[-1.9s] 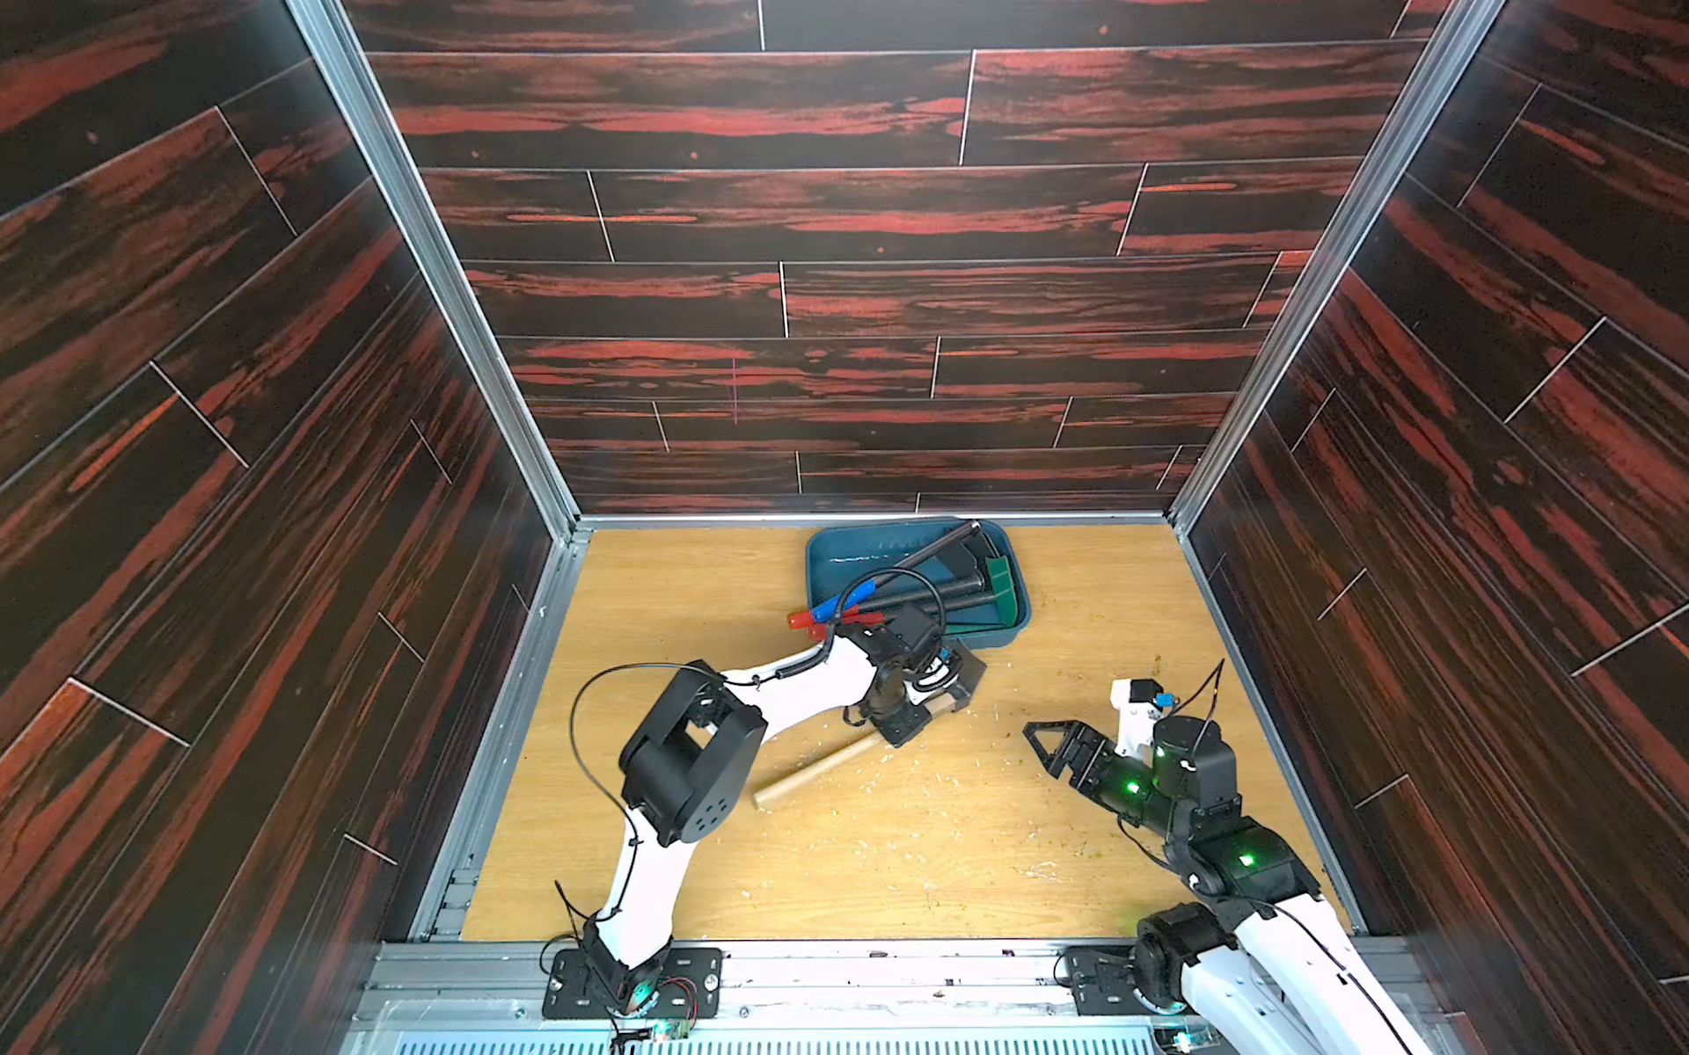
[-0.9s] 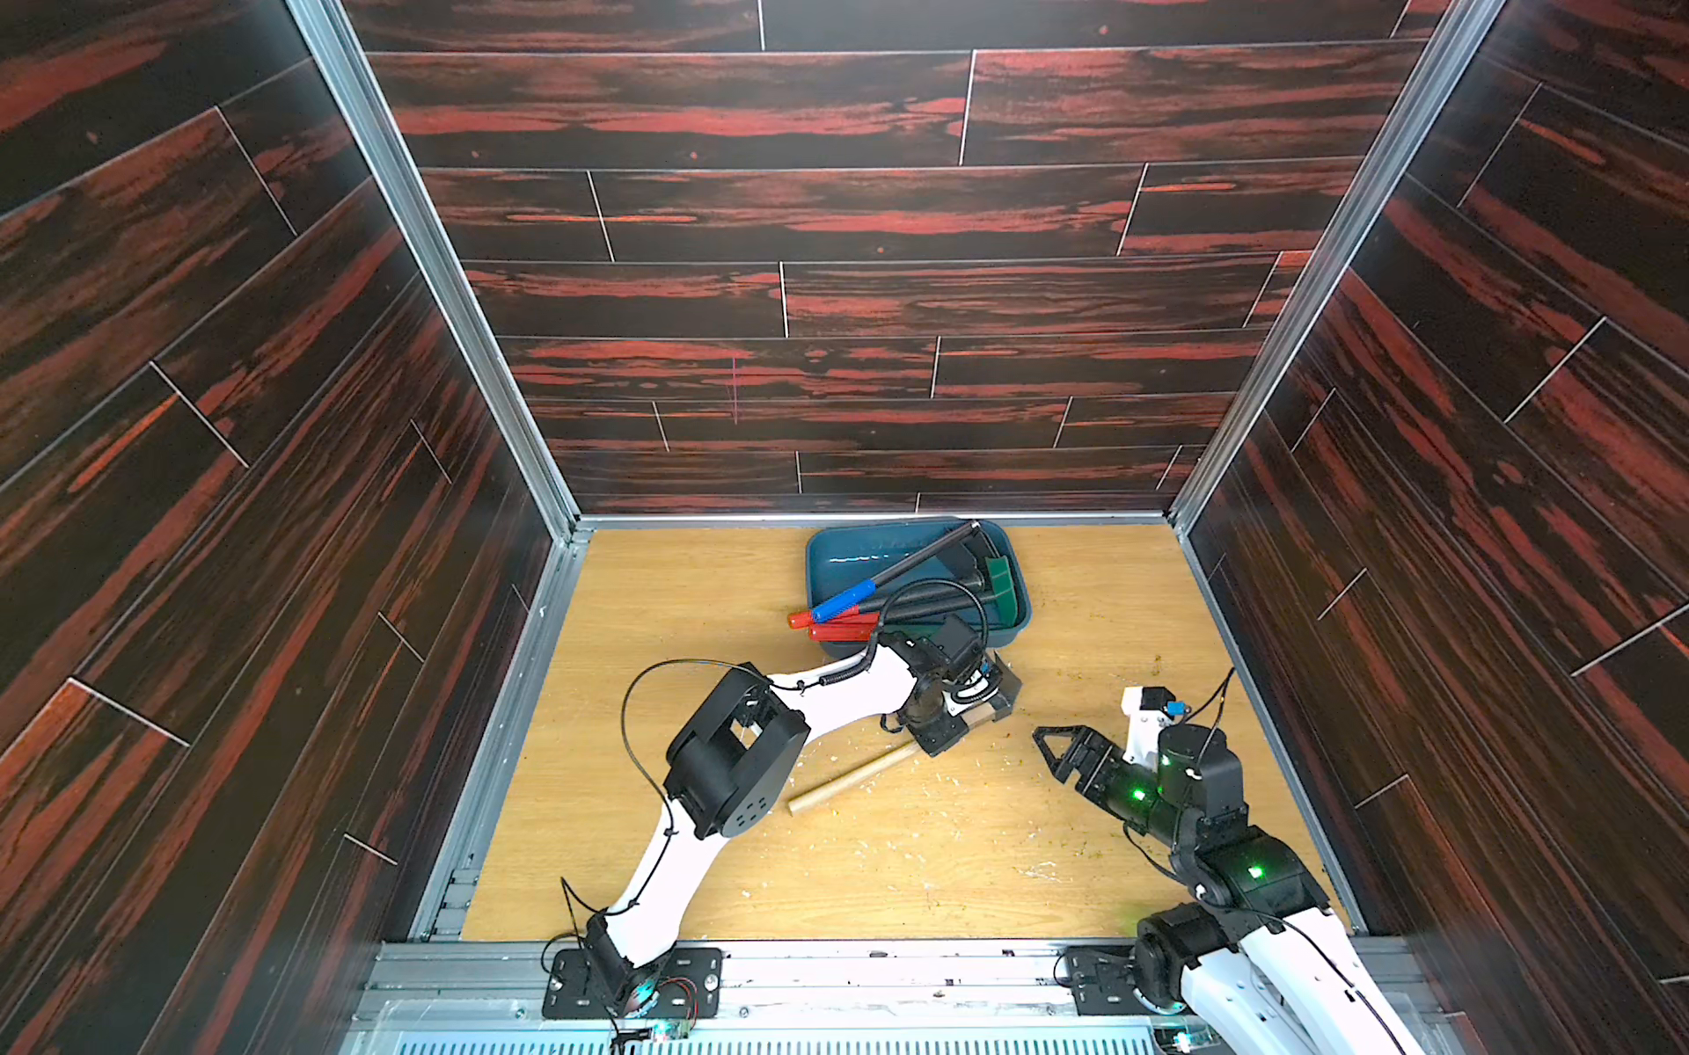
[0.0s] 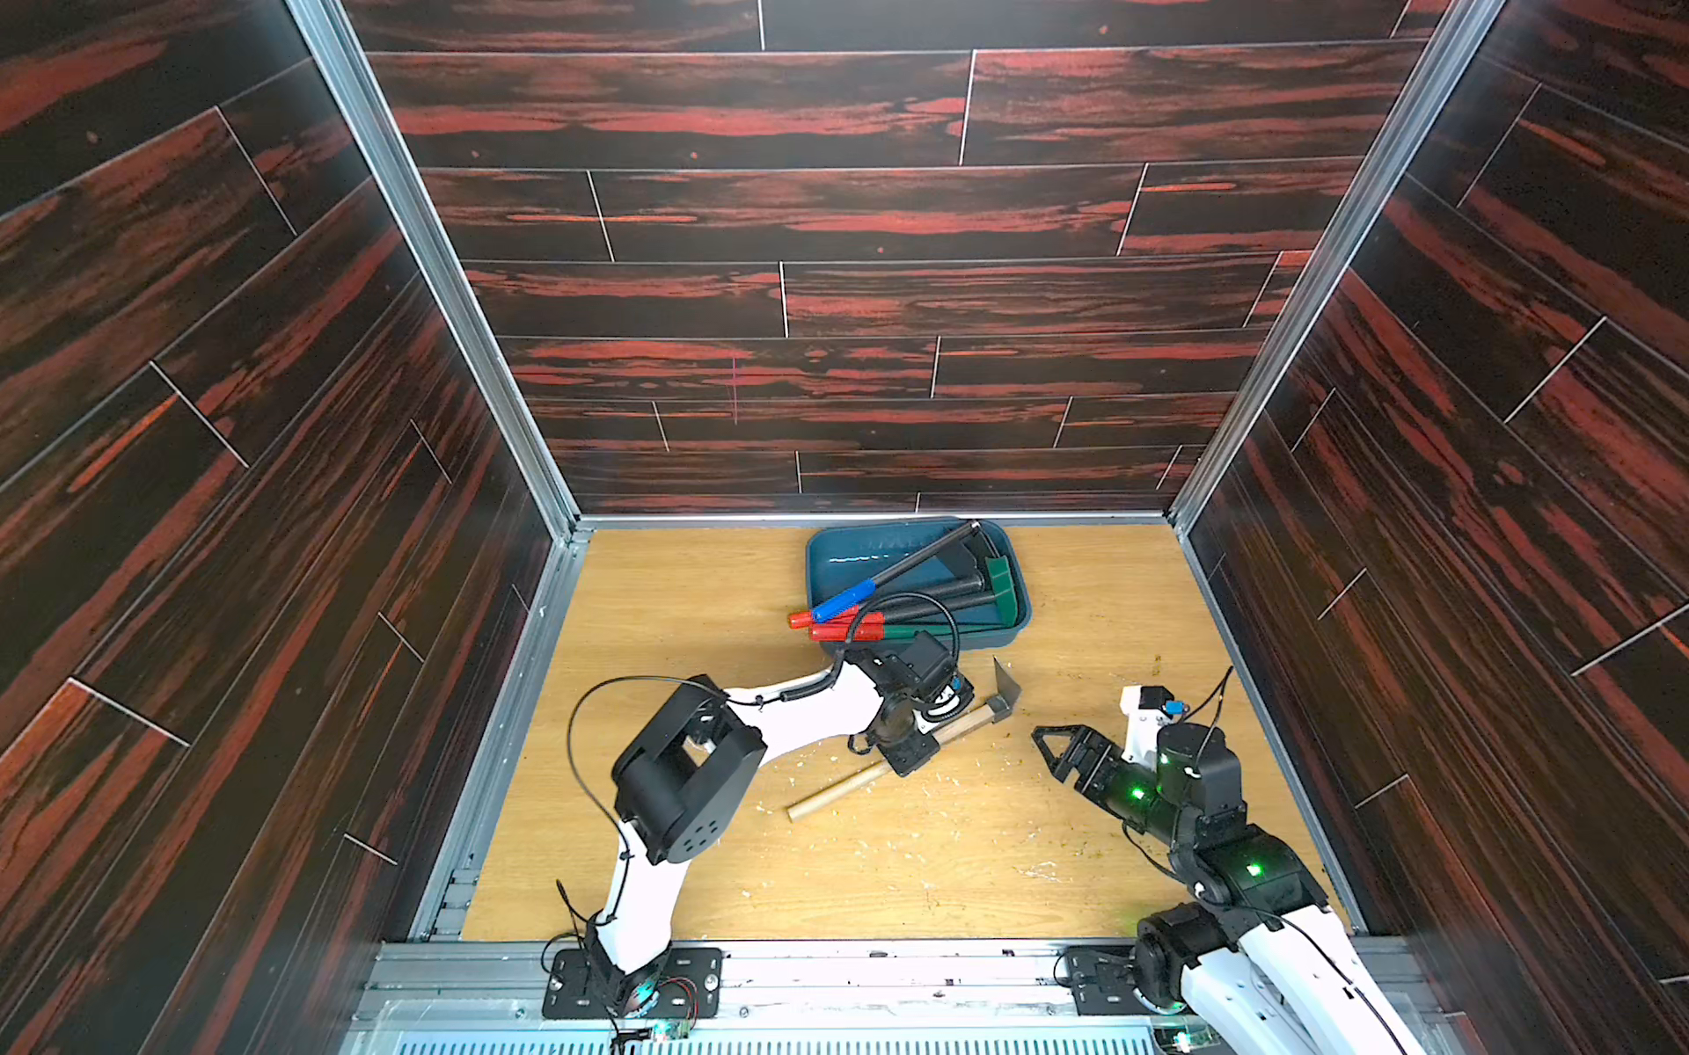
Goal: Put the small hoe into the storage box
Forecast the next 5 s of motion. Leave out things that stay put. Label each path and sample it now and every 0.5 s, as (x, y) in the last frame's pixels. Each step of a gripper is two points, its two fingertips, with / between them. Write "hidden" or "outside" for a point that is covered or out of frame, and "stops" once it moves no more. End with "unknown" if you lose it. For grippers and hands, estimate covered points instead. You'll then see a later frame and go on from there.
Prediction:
small hoe with wooden handle: (905, 749) (905, 749) (905, 749) (906, 749) (909, 742) (915, 734) (934, 723) (960, 715) (975, 721) stops
robot's left gripper: (905, 745)/(921, 766) (891, 754)/(907, 775) (894, 755)/(907, 771) (896, 760)/(904, 770) (897, 752)/(905, 763) (902, 743)/(910, 753) (919, 735)/(927, 745) (945, 730)/(954, 740) (961, 736)/(970, 746) (972, 742)/(981, 752) (976, 744)/(985, 754)
robot's right gripper: (1035, 732)/(1072, 757) (1031, 731)/(1068, 756) (1031, 731)/(1067, 756) (1031, 731)/(1068, 756) (1031, 732)/(1067, 757) (1021, 741)/(1051, 770) (1008, 738)/(1026, 775) (993, 726)/(1004, 765) (984, 714)/(989, 750) (981, 716)/(981, 734) (986, 716)/(986, 730)

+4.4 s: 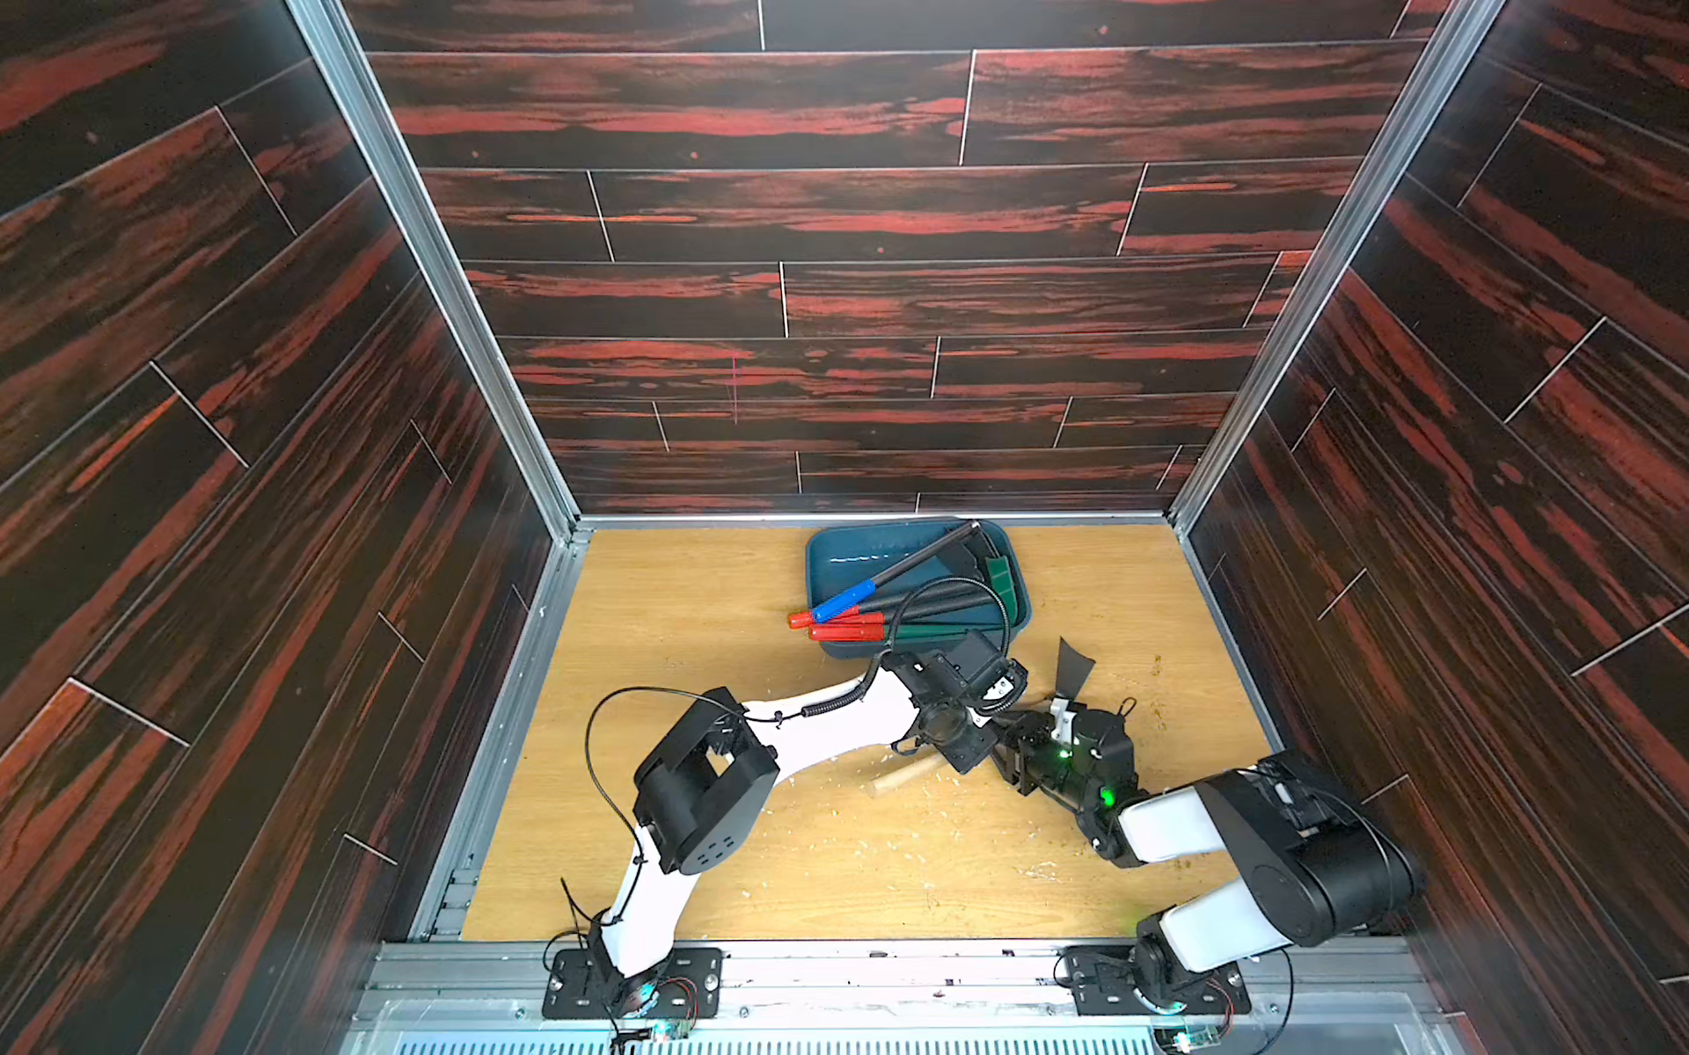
small hoe with wooden handle: (984, 725) (984, 728) (990, 731) (992, 733) (992, 731) (991, 714) (988, 704) (982, 691) (952, 653) (924, 600) (916, 583)
robot's left gripper: (971, 742)/(980, 752) (974, 744)/(984, 754) (981, 746)/(993, 759) (966, 764)/(979, 778) (966, 764)/(975, 773) (962, 744)/(971, 755) (950, 739)/(959, 750) (941, 719)/(949, 730) (912, 686)/(920, 697) (894, 629)/(903, 638) (897, 616)/(906, 623)
robot's right gripper: (980, 712)/(981, 734) (984, 716)/(985, 730) (994, 714)/(997, 728) (996, 713)/(1000, 726) (997, 712)/(1001, 725) (993, 698)/(999, 715) (992, 689)/(1000, 711) (1003, 686)/(1014, 713) (1027, 699)/(1042, 726) (1043, 717)/(1062, 745) (1051, 719)/(1073, 747)

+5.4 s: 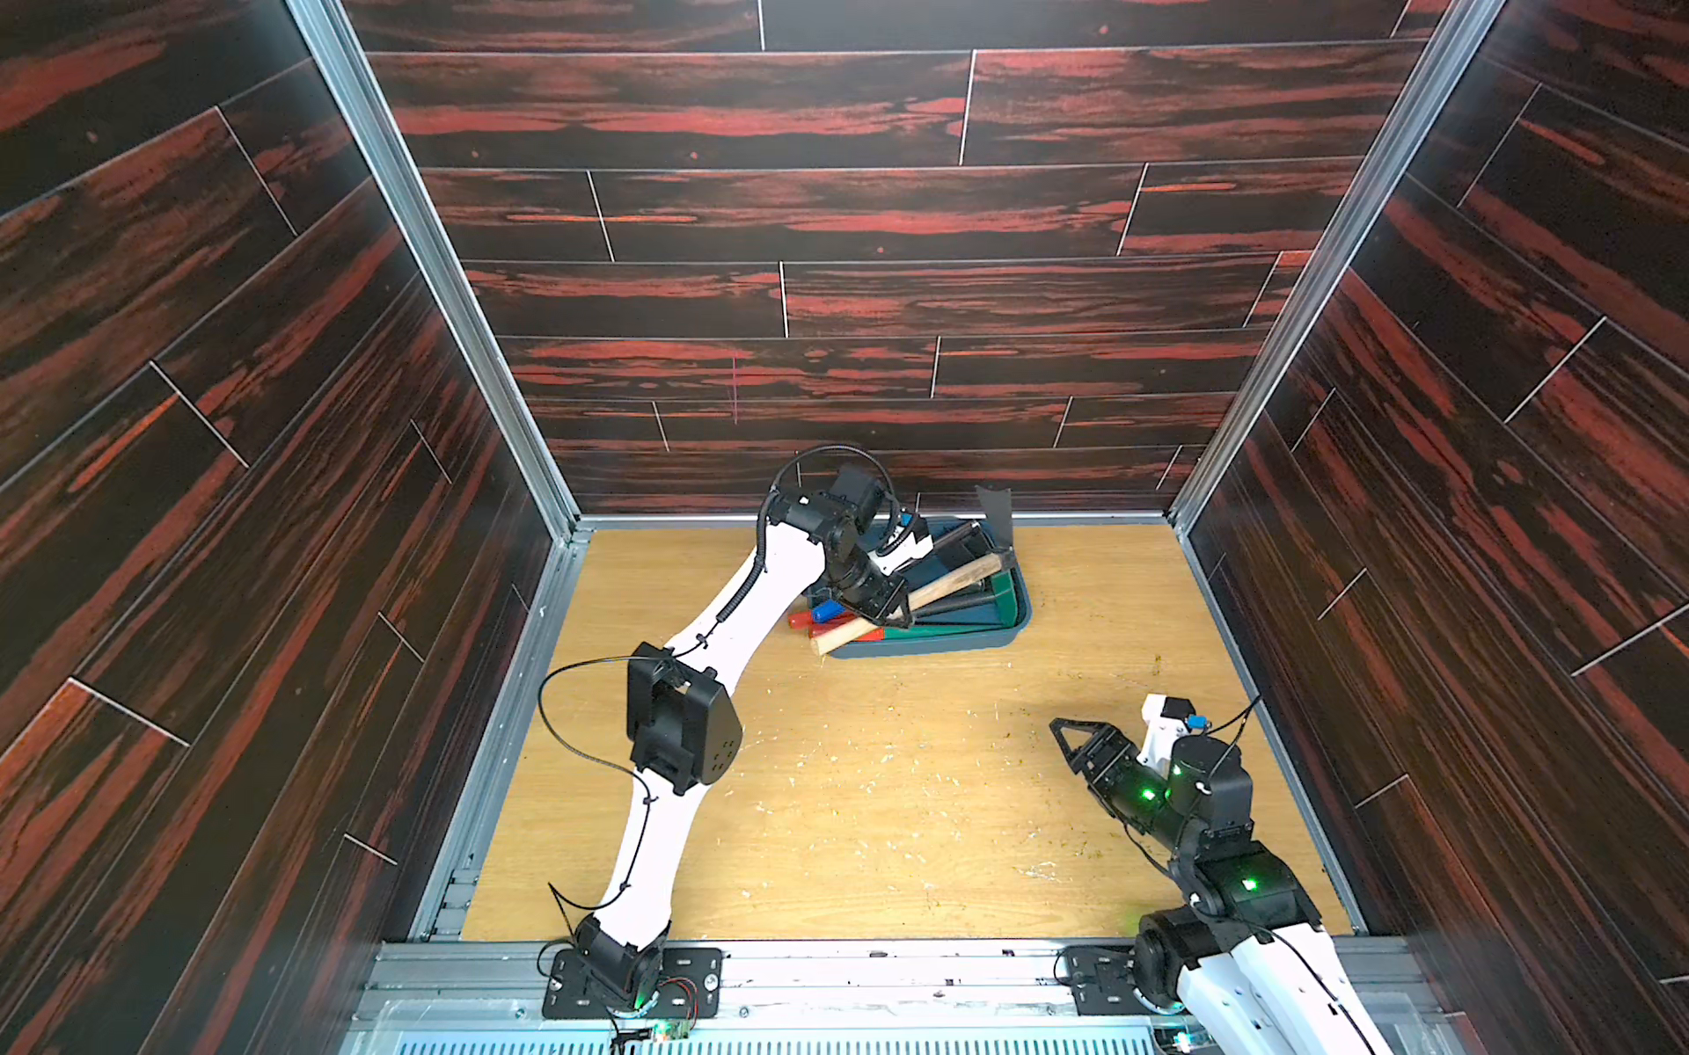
small hoe with wooden handle: (916, 583) (903, 586) (908, 596) (912, 611) stops
robot's left gripper: (898, 619)/(907, 623) (892, 622)/(900, 625) (896, 634)/(904, 635) (900, 647)/(909, 648) (897, 647)/(905, 648) (894, 650)/(902, 651) (882, 643)/(900, 649) (873, 612)/(895, 621) (867, 620)/(891, 632) (812, 636)/(857, 659) (702, 654)/(769, 672)
robot's right gripper: (1053, 723)/(1075, 751) (1054, 723)/(1075, 751) (1054, 723)/(1075, 751) (1054, 723)/(1075, 751) (1054, 723)/(1075, 751) (1054, 723)/(1075, 751) (1053, 724)/(1074, 751) (1051, 724)/(1073, 751) (1050, 724)/(1072, 752) (1044, 701)/(1085, 734) (1062, 678)/(1117, 704)

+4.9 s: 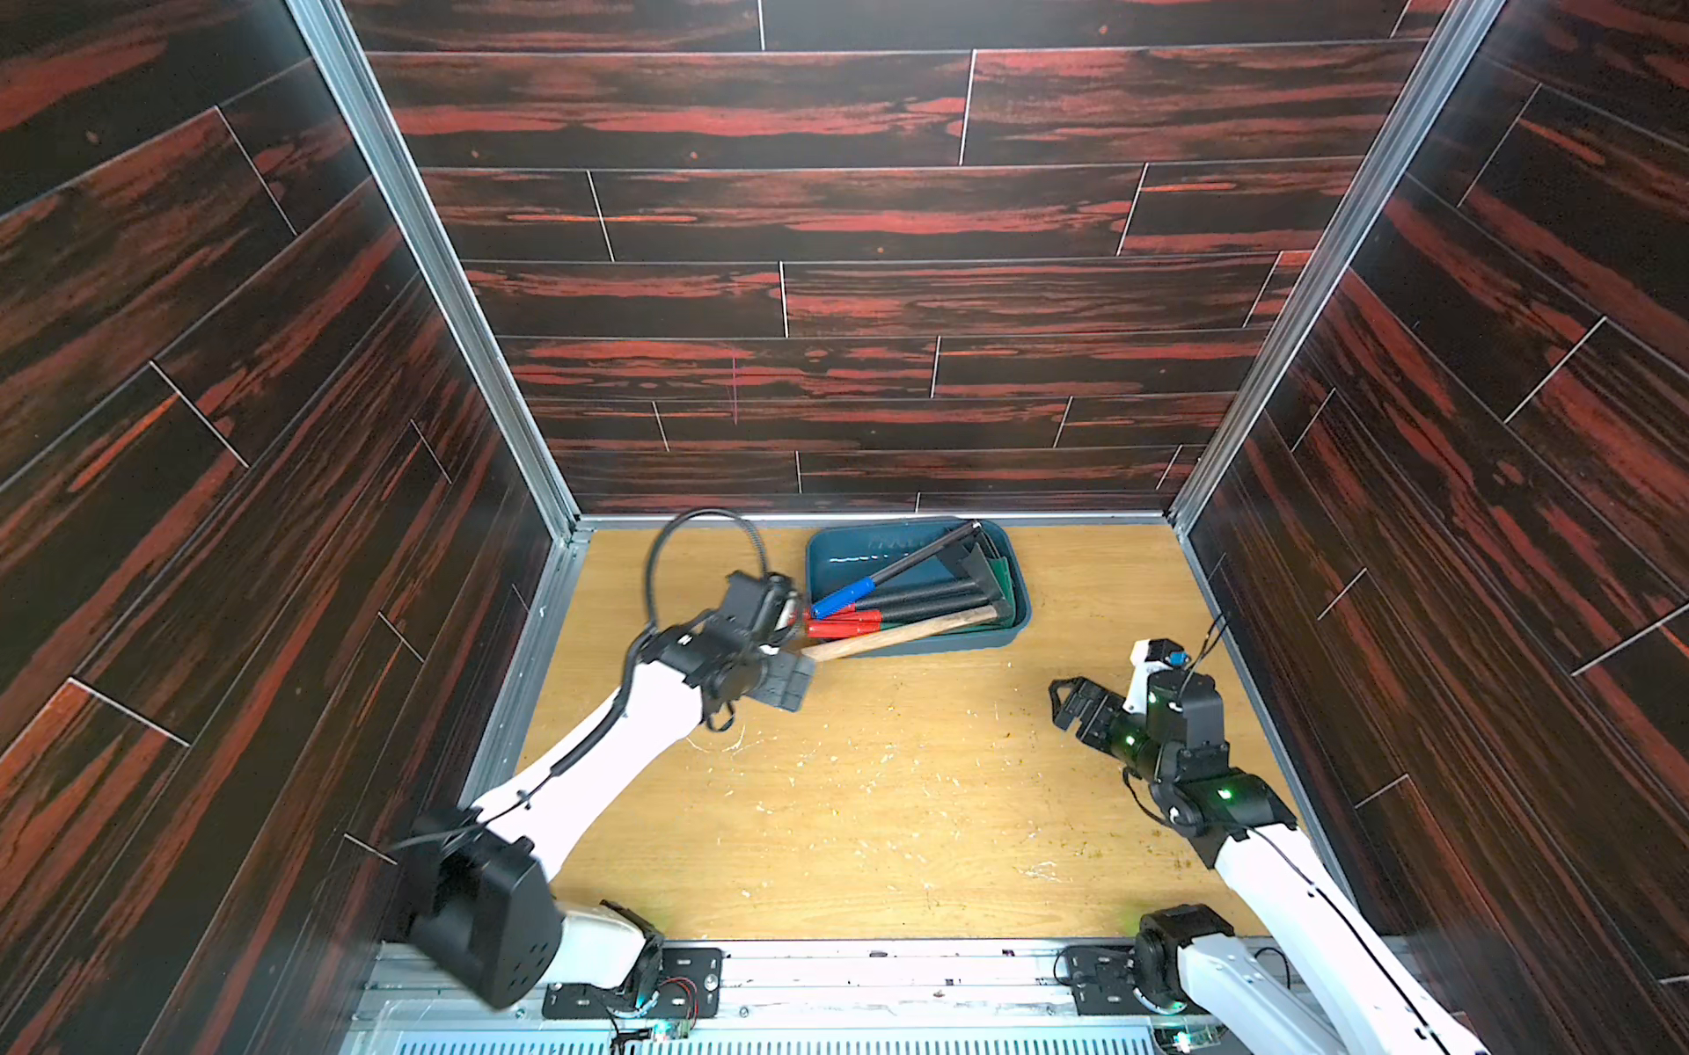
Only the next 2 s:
robot's left gripper: (731, 652)/(795, 676) (640, 670)/(709, 676) (630, 675)/(696, 671) (610, 677)/(674, 663) (606, 676)/(669, 659)
robot's right gripper: (1054, 684)/(1108, 711) (1107, 669)/(1170, 697) (1122, 676)/(1189, 699) (1113, 657)/(1182, 674) (1112, 640)/(1178, 655)

